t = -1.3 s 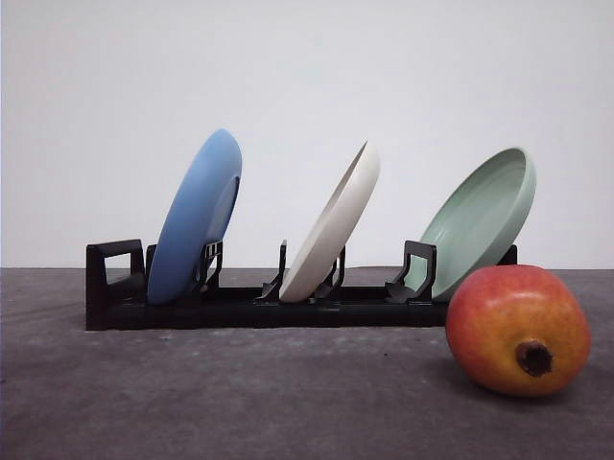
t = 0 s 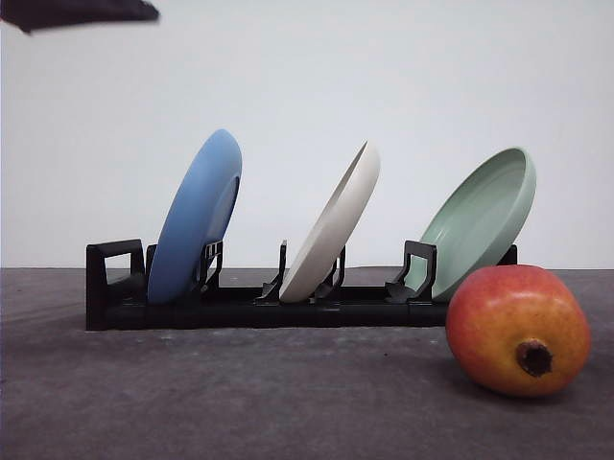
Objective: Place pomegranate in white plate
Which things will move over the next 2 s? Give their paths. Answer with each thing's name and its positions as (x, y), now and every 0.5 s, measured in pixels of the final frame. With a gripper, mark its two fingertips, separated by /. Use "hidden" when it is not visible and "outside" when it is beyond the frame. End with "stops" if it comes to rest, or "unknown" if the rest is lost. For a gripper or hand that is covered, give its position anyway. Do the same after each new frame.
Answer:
white plate: (331, 223) (331, 224) (331, 225) (332, 198) (336, 118)
robot's left gripper: (172, 8)/outside (324, 118)/(370, 65) (375, 192)/(419, 172) (397, 183)/(397, 183) (403, 50)/(403, 50)

